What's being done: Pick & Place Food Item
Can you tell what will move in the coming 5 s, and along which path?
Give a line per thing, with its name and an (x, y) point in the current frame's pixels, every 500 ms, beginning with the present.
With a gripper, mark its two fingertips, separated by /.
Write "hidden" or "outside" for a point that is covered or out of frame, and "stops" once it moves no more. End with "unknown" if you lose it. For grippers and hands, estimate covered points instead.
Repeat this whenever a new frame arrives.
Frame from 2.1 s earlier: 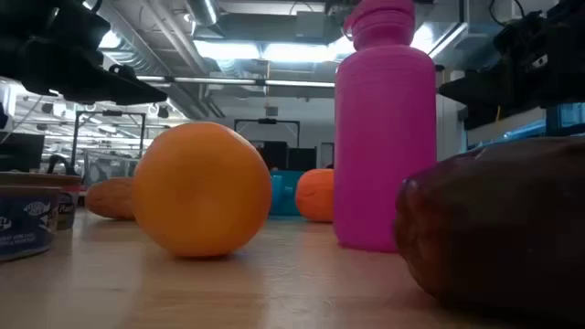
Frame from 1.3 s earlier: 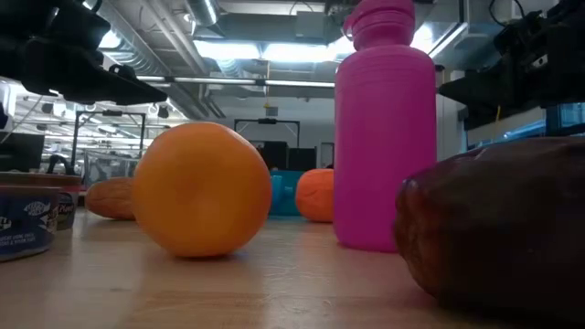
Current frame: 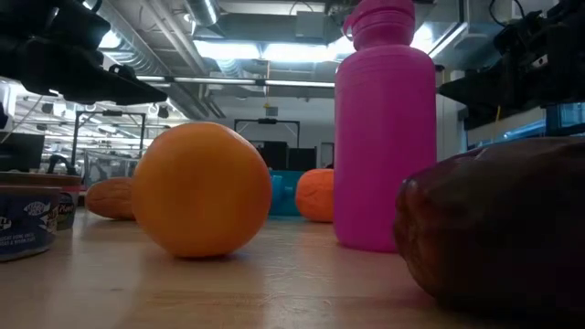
robot's left gripper: (164, 99)/(146, 98) (171, 66)/(158, 51) (167, 55)/(167, 14) (164, 56)/(166, 17) (163, 44)/(160, 1) (164, 17)/outside (167, 14)/outside (168, 16)/outside (169, 21)/outside stops
robot's right gripper: (440, 90)/(439, 91) (439, 81)/(438, 83) (448, 18)/(447, 21) (448, 19)/(447, 22) outside outside outside (396, 5)/(391, 23) outside/(392, 3) outside outside

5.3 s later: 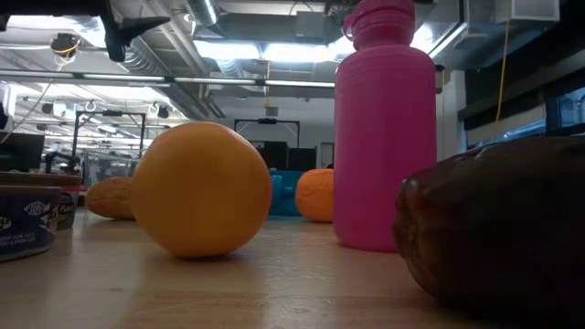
pink water bottle: (385, 130) (385, 130) (385, 130) (385, 130) (381, 129) (380, 128) (379, 128) (378, 127) (380, 106) (382, 69) (390, 72)
robot's left gripper: (172, 17)/outside (173, 9)/outside (173, 7)/outside (173, 7)/outside (173, 7)/outside (173, 7)/outside (173, 7)/outside (173, 6)/outside stops
robot's right gripper: outside outside/(373, 8) outside/(375, 26) outside/(376, 40) outside/(372, 45) (367, 5)/(371, 39) (370, 13)/(371, 22) (370, 7)/(371, 16) outside/(377, 7) outside (403, 11)/(406, 14)

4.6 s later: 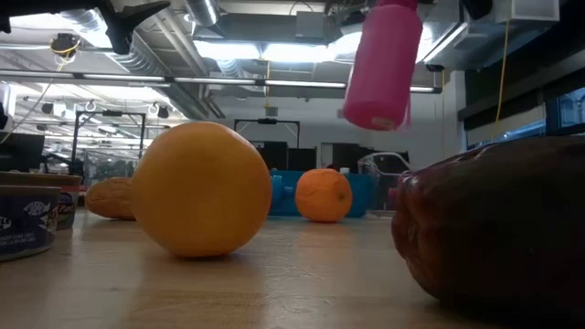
pink water bottle: (383, 61) (392, 75) (396, 103) (387, 145) (384, 166) stops
robot's right gripper: outside (402, 16)/(405, 19) (396, 55)/(399, 56) (375, 96)/(379, 97) (379, 119)/(383, 120) (379, 121)/(384, 122) (372, 120)/(389, 125) (366, 116)/(384, 123) (370, 113)/(388, 120) (384, 91)/(401, 101) (398, 41)/(400, 53)

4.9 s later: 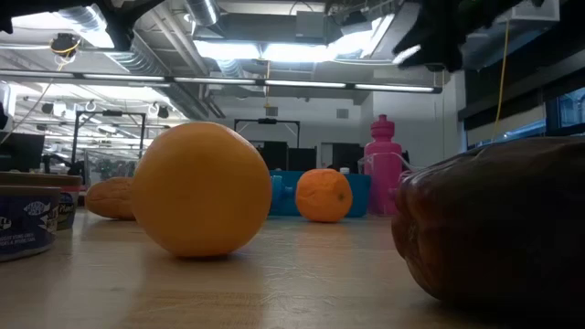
robot's right gripper: (393, 51)/(398, 64) (410, 17)/(404, 34) (420, 68)/(396, 84) (411, 126)/(387, 126) (422, 152)/(402, 149) (422, 183)/(401, 176) (421, 201)/(401, 192) (418, 201)/(400, 194) (414, 201)/(399, 194) (422, 220)/(408, 212) (420, 217)/(412, 211)

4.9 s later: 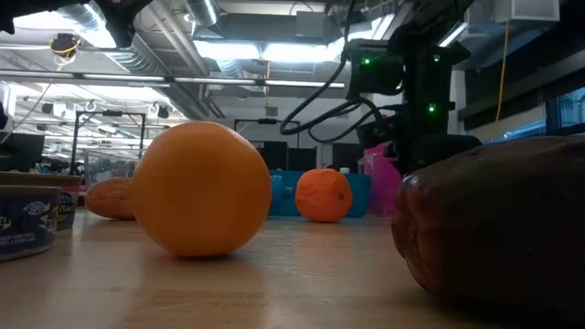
pink water bottle: (444, 198) (428, 157) (420, 101) (441, 75) (461, 89) (459, 104) (439, 123) (438, 143) (430, 154) (424, 163) (419, 170)
robot's right gripper: (422, 219)/(412, 212) (376, 164)/(379, 163) (362, 78)/(376, 85) (406, 50)/(425, 54) (442, 75)/(462, 81) (443, 86)/(462, 93) (416, 92)/(431, 98) (424, 116)/(439, 122) (410, 123)/(424, 127) (398, 134)/(411, 138) (396, 136)/(410, 140)

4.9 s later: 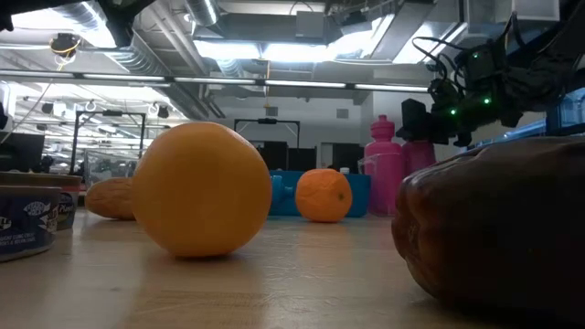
robot's left gripper: outside outside outside outside outside outside outside (173, 0)/outside (231, 11)/outside (273, 84)/(271, 72) (274, 146)/(274, 143)
robot's right gripper: (396, 136)/(409, 140) (395, 138)/(409, 142) (394, 139)/(410, 143) (393, 137)/(410, 141) (393, 119)/(410, 125) (394, 90)/(407, 98) (379, 36)/(389, 49) outside/(358, 16) outside/(357, 6) outside outside

